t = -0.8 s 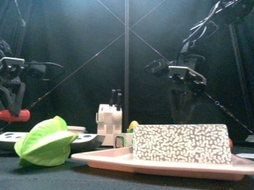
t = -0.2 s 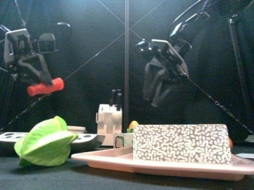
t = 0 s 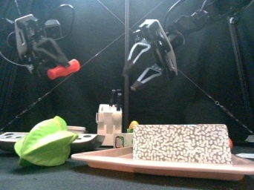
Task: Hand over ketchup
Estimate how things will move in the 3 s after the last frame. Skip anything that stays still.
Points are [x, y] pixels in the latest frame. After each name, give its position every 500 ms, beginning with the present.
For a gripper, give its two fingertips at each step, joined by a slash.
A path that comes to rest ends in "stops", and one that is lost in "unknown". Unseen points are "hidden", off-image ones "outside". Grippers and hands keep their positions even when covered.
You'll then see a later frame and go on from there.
red toy ketchup bottle: [63, 69] [86, 48] [91, 50] [97, 53] [100, 55] [100, 56] [100, 59]
left gripper: [68, 66]/[57, 69] [89, 42]/[81, 52] [95, 45]/[87, 54] [101, 47]/[93, 57] [104, 48]/[96, 58] [104, 47]/[96, 59] [104, 43]/[93, 63]
right gripper: [125, 75]/[133, 88] [106, 48]/[112, 66] [104, 46]/[110, 63] [102, 43]/[107, 61] [100, 43]/[106, 58] [101, 45]/[106, 55] [102, 48]/[107, 58]

